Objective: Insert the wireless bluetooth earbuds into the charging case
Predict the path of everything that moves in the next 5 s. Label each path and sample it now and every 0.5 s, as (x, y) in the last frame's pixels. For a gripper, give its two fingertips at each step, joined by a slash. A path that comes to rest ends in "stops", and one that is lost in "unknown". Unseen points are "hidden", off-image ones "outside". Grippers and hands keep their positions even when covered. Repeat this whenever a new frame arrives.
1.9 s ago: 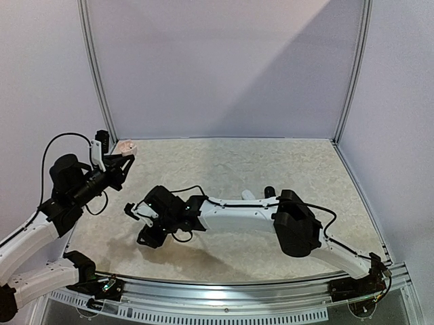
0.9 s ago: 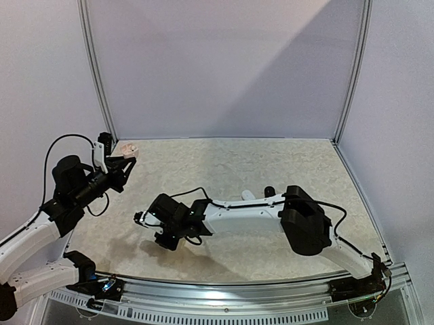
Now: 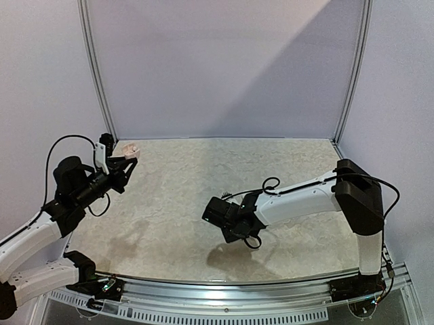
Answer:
pink charging case: (131, 152) (132, 152) (134, 153) (135, 154) (135, 154) (136, 154) (136, 155) (141, 152) (146, 149) (148, 141) (145, 137)
robot's left gripper: (131, 158)/(135, 160) (132, 158)/(136, 160) (133, 159)/(137, 161) (135, 160)/(139, 162) (135, 161)/(139, 163) (135, 161)/(139, 163) (136, 161)/(140, 164) (136, 162)/(140, 164) (142, 161)/(145, 165) (150, 146)/(154, 150) (149, 141)/(153, 145)
robot's right gripper: (235, 229)/(240, 227) (235, 230)/(242, 227) (227, 216)/(240, 212) (232, 228)/(244, 224) (234, 230)/(242, 228) (237, 232)/(243, 231) (237, 232)/(243, 230) (238, 231)/(241, 230) (216, 188)/(219, 187) (146, 110)/(150, 108) (138, 123)/(141, 120)

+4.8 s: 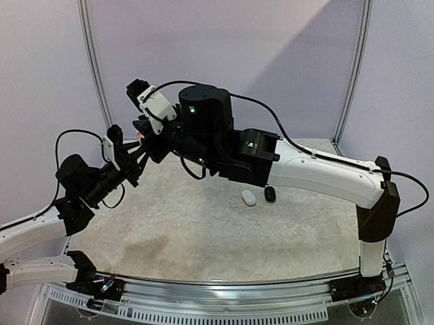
pink charging case: (145, 137) (146, 137) (147, 136) (148, 137) (150, 139) (151, 142) (152, 143) (151, 142) (148, 139) stops
robot's right gripper: (137, 122)/(140, 119) (141, 126)/(144, 123) (145, 129)/(148, 126) (145, 133)/(148, 130) (149, 136)/(152, 133) (148, 139)/(151, 136) (150, 139)/(153, 137) (151, 137)/(154, 135) (155, 129)/(159, 127) (147, 132)/(150, 129) (145, 133)/(149, 131)

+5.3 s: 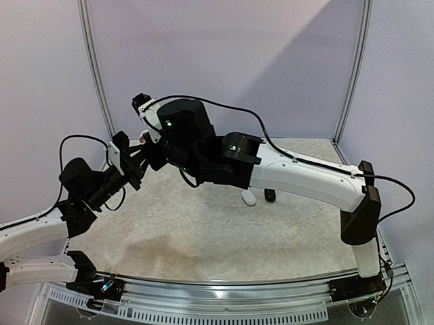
pink charging case: (149, 139) (149, 142) (150, 144) (151, 145) (151, 147) (151, 146) (151, 146) hidden (161, 158) (165, 170) (169, 181)
robot's left gripper: (150, 145)/(154, 149) (150, 146)/(155, 150) (151, 149)/(155, 153) (151, 149)/(156, 154) (152, 151)/(156, 155) (151, 150)/(156, 154) (152, 151)/(156, 155) (152, 151)/(156, 155) (153, 155)/(157, 158) (166, 175)/(168, 182) (167, 178)/(169, 184)
robot's right gripper: (147, 135)/(150, 133) (147, 137)/(151, 134) (149, 139)/(153, 137) (150, 141)/(153, 138) (149, 147)/(154, 143) (149, 146)/(153, 142) (147, 146)/(153, 141) (142, 149)/(153, 140) (147, 132)/(160, 121) (166, 127)/(179, 121) (170, 183)/(179, 174)

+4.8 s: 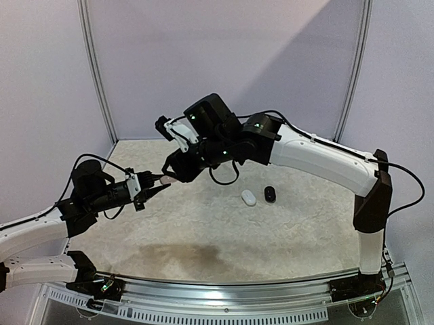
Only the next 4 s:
pink charging case: (168, 179) (170, 182) (170, 185) (196, 171) (212, 201) (214, 207) stops
robot's left gripper: (167, 176)/(169, 183) (169, 181)/(171, 188) (171, 187)/(172, 193) (158, 161)/(172, 183) (141, 165)/(163, 178) (132, 163)/(155, 173) (107, 164)/(131, 169) (89, 182)/(114, 183) (89, 183)/(113, 184)
robot's right gripper: (164, 173)/(173, 165) (177, 192)/(187, 176) (174, 191)/(176, 184) (196, 175)/(199, 172) (212, 210)/(217, 211) (209, 201)/(229, 202) (245, 157)/(267, 158) (320, 169)/(342, 174) (341, 173)/(363, 183)

